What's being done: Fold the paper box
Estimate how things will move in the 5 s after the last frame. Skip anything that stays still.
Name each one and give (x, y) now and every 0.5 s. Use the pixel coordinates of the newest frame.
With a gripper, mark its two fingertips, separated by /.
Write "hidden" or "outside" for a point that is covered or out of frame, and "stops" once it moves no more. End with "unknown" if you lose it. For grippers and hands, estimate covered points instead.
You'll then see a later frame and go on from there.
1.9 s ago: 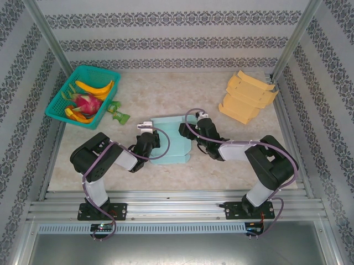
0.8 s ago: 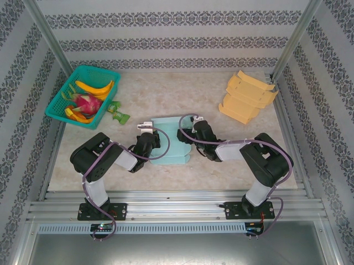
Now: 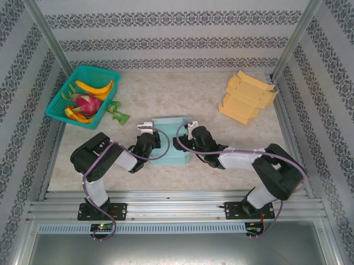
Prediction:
light blue paper box: (170, 141) (171, 144) (173, 147) (173, 149) (172, 148) (171, 147) (171, 147) (173, 147) (175, 148) (179, 146) (185, 146)
robot's left gripper: (154, 131)/(155, 131) (157, 132)/(157, 132) (162, 133)/(162, 134) (164, 135)/(164, 135) (162, 135)/(163, 135) (161, 133)/(161, 133) (162, 134)/(162, 134) (161, 134)/(162, 134) (161, 135)/(161, 135) (163, 134)/(163, 134) (168, 134)/(168, 134)
robot's right gripper: (175, 138)/(184, 136) (207, 133)/(218, 133) (202, 141)/(213, 139) (193, 142)/(203, 138) (191, 143)/(201, 138) (194, 140)/(205, 134) (186, 144)/(196, 138) (183, 141)/(192, 136) (187, 140)/(194, 137) (195, 135)/(199, 134) (200, 131)/(205, 131)

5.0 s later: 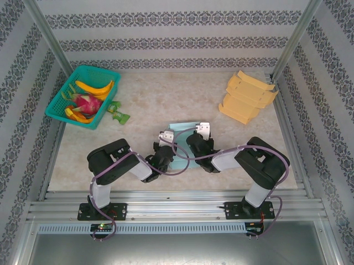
robot's right gripper: (200, 131)/(205, 131) (194, 137)/(202, 136) (194, 137)/(200, 136) (198, 135)/(202, 135) (190, 142)/(199, 140) (190, 134)/(197, 132) (199, 129)/(199, 129) (198, 136)/(208, 135) (204, 130)/(216, 130) (197, 133)/(209, 132) (205, 128)/(218, 128)

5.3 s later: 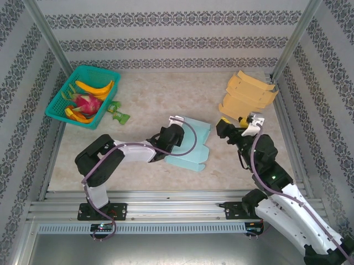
light blue paper box: (188, 143) (180, 147) (173, 150) (176, 147) (179, 145) (180, 144) (180, 145) (180, 145) (177, 141) (174, 137) (174, 137)
robot's left gripper: (175, 128)/(176, 128) (169, 130)/(169, 131) (168, 129)/(169, 130) (172, 132)/(172, 133) (178, 117)/(179, 126) (160, 99)/(176, 107) (161, 128)/(177, 131) (166, 132)/(169, 132) (172, 115)/(172, 116) (169, 120)/(169, 121) (169, 121)/(169, 122)
robot's right gripper: (221, 118)/(238, 119) (228, 128)/(244, 129) (229, 128)/(245, 129) (230, 128)/(246, 129) (230, 127)/(246, 129) (227, 128)/(243, 129) (214, 130)/(230, 129) (212, 131)/(227, 129) (205, 130)/(221, 126) (204, 119)/(219, 111) (194, 122)/(202, 108)

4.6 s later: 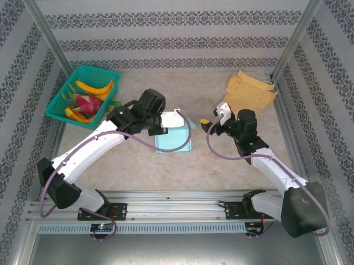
robot's left gripper: (168, 120)/(168, 121) (169, 122)/(169, 122) (169, 122)/(169, 122) (171, 124)/(171, 124) (171, 123)/(171, 123) (171, 124)/(171, 124) (173, 126)/(173, 126) (174, 127)/(174, 128) (176, 124)/(176, 125) (147, 102)/(166, 108) (134, 116)/(152, 105)
robot's right gripper: (202, 119)/(215, 108) (194, 123)/(201, 109) (192, 129)/(196, 116) (187, 130)/(190, 117) (194, 128)/(198, 112) (200, 130)/(203, 115) (191, 135)/(192, 122) (190, 134)/(190, 125) (191, 129)/(191, 128) (191, 126)/(191, 126) (189, 125)/(189, 125)

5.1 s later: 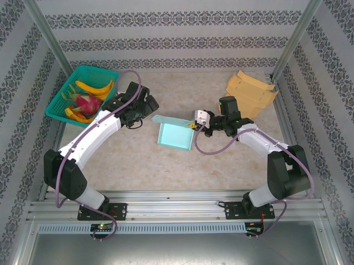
light blue paper box: (175, 132) (175, 134) (174, 135) (174, 139) (174, 145) (173, 149) (171, 151) stops
robot's left gripper: (135, 118)/(153, 106) (145, 120)/(160, 108) (153, 121)/(167, 109) (158, 127)/(170, 118) (157, 138)/(166, 131) (155, 138)/(165, 128) (154, 145)/(163, 135) (153, 140)/(162, 131) (149, 151)/(158, 143) stops
robot's right gripper: (189, 125)/(189, 125) (189, 126)/(189, 126) (187, 127)/(187, 127) (187, 130)/(187, 128) (187, 134)/(187, 130) (186, 139)/(186, 135) (186, 143)/(186, 139) (186, 144)/(186, 140) (188, 146)/(188, 138) (187, 136)/(195, 127) (180, 144)/(192, 140)

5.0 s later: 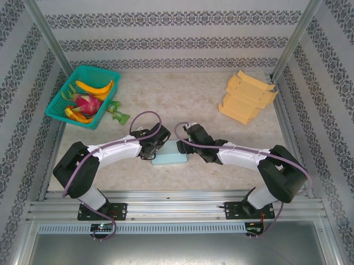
robot's left gripper: (147, 151)/(157, 143) (150, 145)/(160, 138) (144, 151)/(160, 145) (145, 158)/(162, 151) (145, 156)/(162, 147) (149, 155)/(166, 146) (152, 157)/(169, 147) (153, 161)/(169, 150) (154, 159)/(171, 148) (155, 151)/(174, 144) (154, 149)/(172, 143)
robot's right gripper: (180, 144)/(191, 140) (184, 144)/(196, 142) (185, 145)/(197, 144) (183, 147)/(195, 145) (183, 147)/(195, 146) (182, 147)/(193, 146) (182, 147)/(193, 146) (181, 147)/(192, 146) (180, 153)/(191, 152) (179, 157)/(189, 155) (182, 155)/(192, 154)

